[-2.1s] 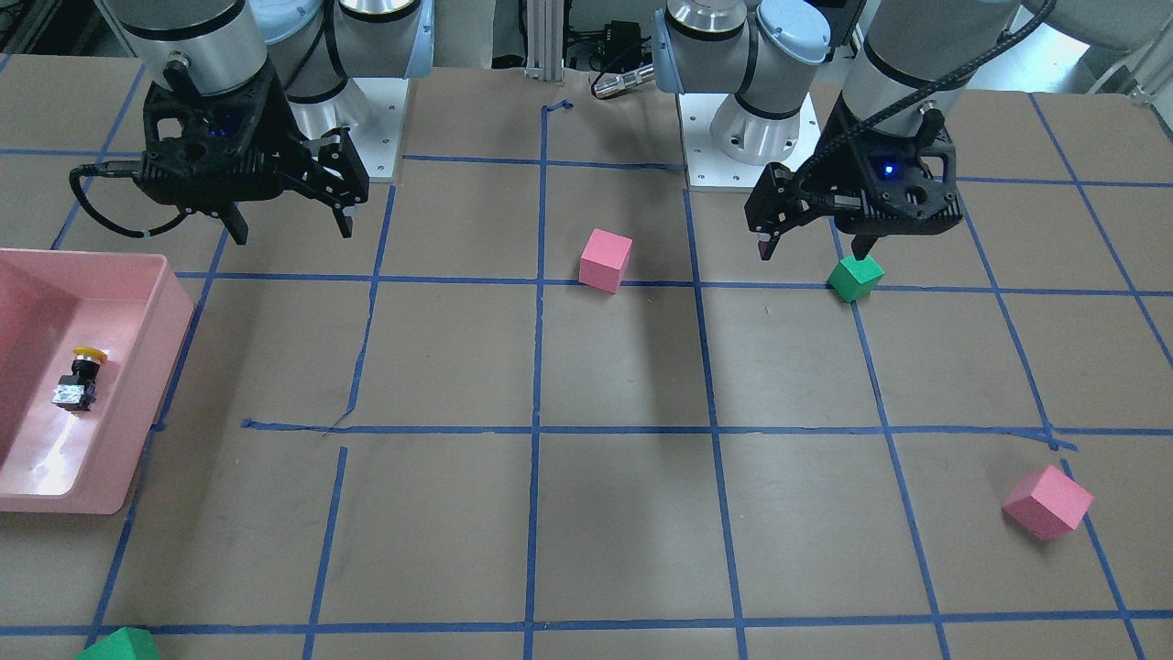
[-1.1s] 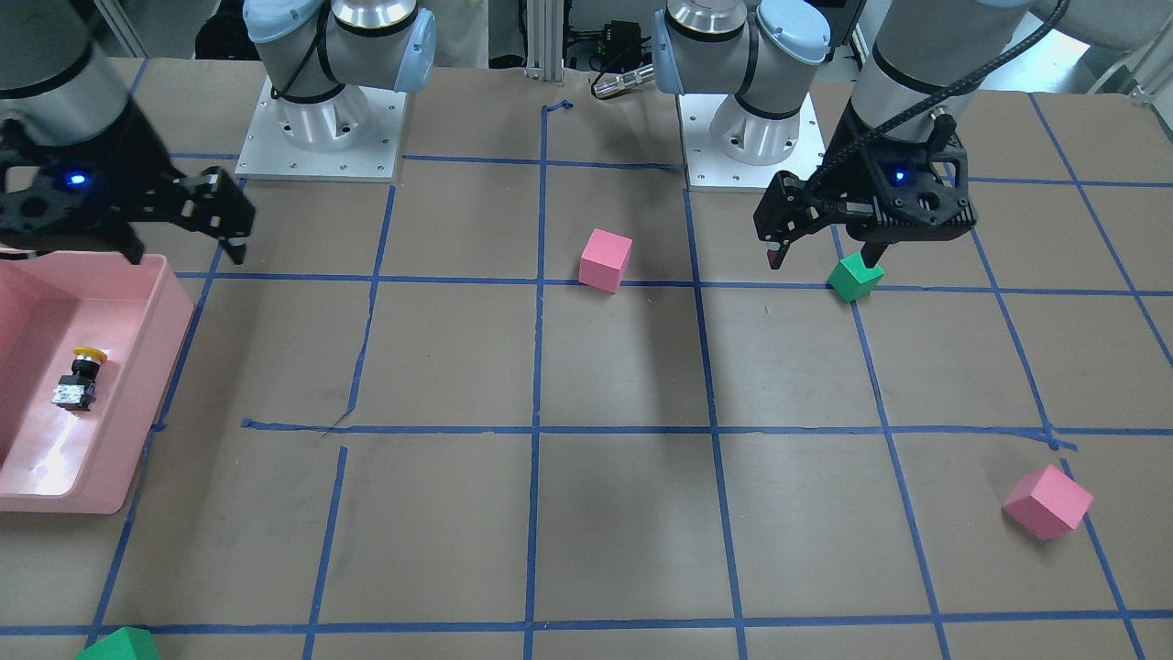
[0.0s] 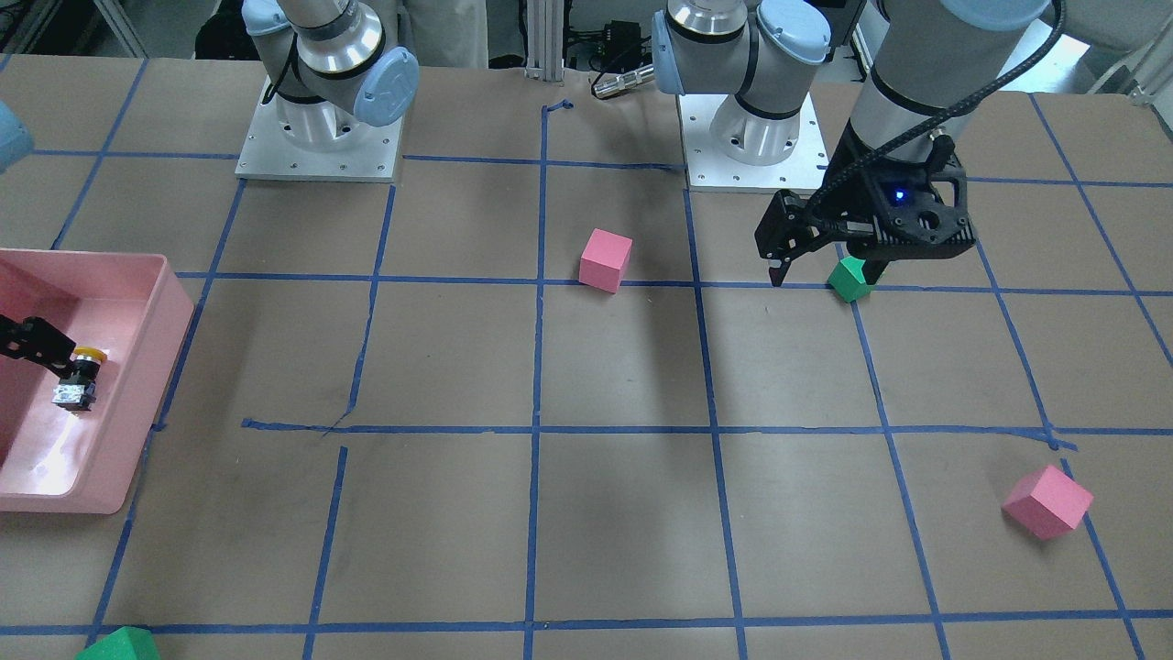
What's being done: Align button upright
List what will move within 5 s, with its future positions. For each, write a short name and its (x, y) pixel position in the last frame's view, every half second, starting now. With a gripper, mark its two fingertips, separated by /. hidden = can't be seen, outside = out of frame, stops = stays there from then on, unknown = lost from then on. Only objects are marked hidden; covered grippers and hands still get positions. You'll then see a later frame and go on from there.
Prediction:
robot's right gripper: (66, 373)/outside (85, 387)/(14, 381) (91, 388)/(18, 388) (93, 387)/(20, 389) (107, 394)/(37, 396) (110, 394)/(46, 397) (86, 397)/(55, 398) (37, 390)/(2, 391) (113, 407)/(73, 411) (384, 413)/(349, 414) (540, 411)/(510, 411)

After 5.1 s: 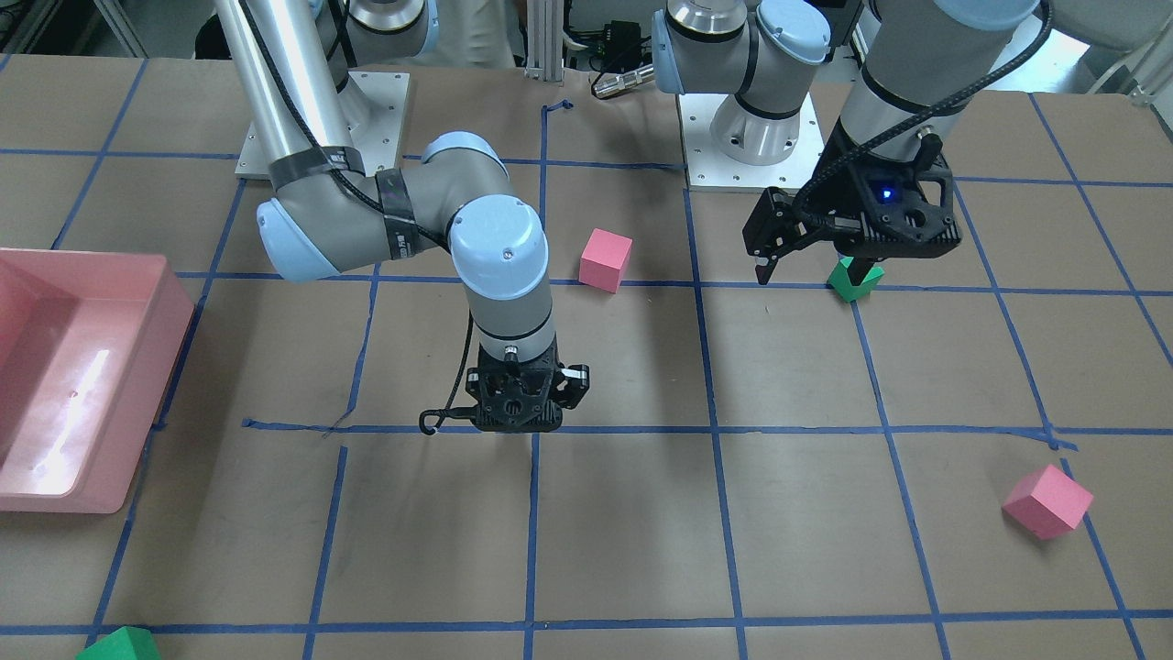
robot's left gripper: (850, 279)/(765, 280) (850, 281)/(765, 281) (852, 279)/(767, 281) (856, 275)/(771, 278) (857, 277)/(771, 277) (835, 275)/(752, 278) (734, 281)/(656, 283) (641, 304)/(572, 301) (622, 324)/(560, 322) (602, 353)/(543, 346) (589, 376)/(530, 367)
robot's right gripper: (549, 413)/(519, 413) (560, 420)/(531, 421) (558, 415)/(527, 417) (568, 406)/(507, 412) (467, 358)/(390, 365) (363, 232)/(267, 237) (347, 205)/(245, 210) (353, 221)/(255, 226) stops

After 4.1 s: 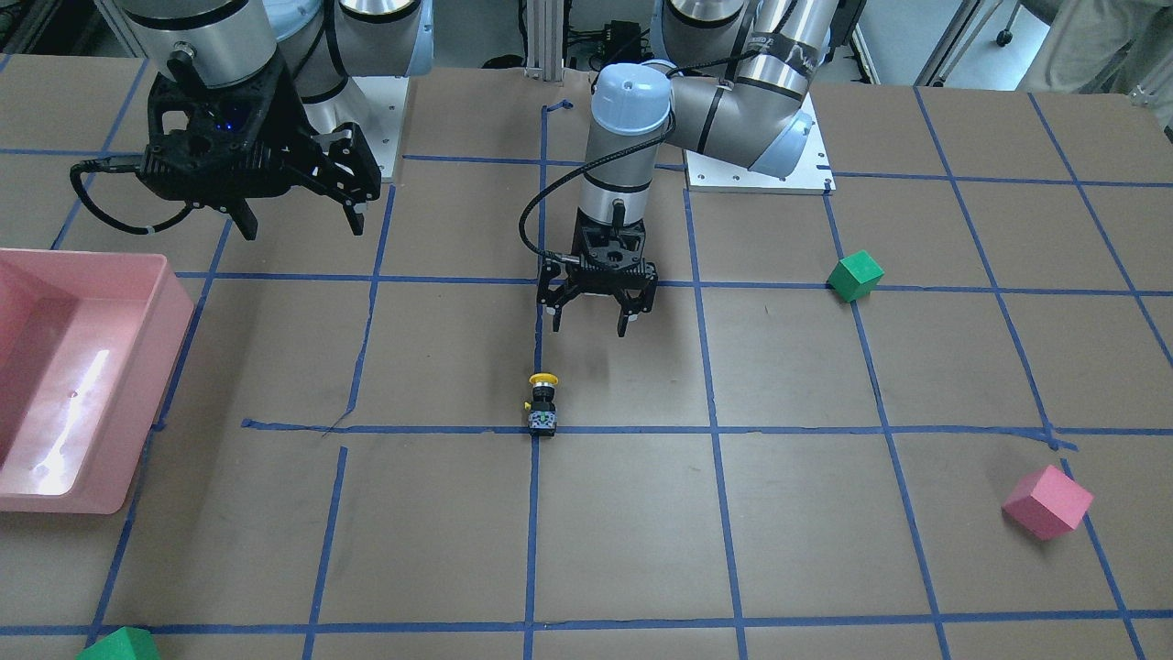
yellow-capped push button: (543, 405) (543, 405) (543, 405) (543, 405) (535, 406) (529, 408) (544, 418) (545, 399) (546, 379) (540, 368) (535, 362)
robot's left gripper: (619, 331)/(558, 327) (598, 359)/(538, 352) (586, 380)/(527, 370) (575, 395)/(518, 386) (554, 403)/(528, 399) (538, 403)/(515, 402) (542, 399)/(522, 407) (568, 397)/(559, 415) (549, 373)/(545, 395) (530, 354)/(526, 376) (526, 348)/(522, 370)

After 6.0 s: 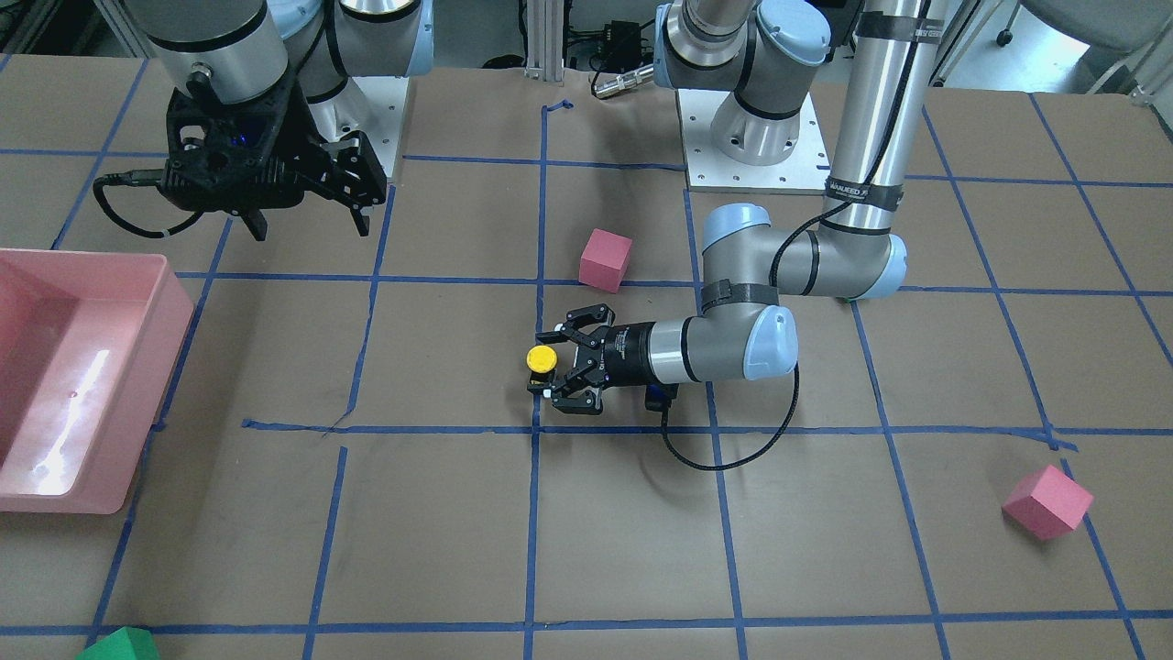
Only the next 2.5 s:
robot's left gripper: (541, 341)/(533, 390) (574, 350)/(564, 409) (653, 381)/(633, 441) (761, 369)/(702, 404) (813, 329)/(729, 328) (840, 271)/(751, 264)

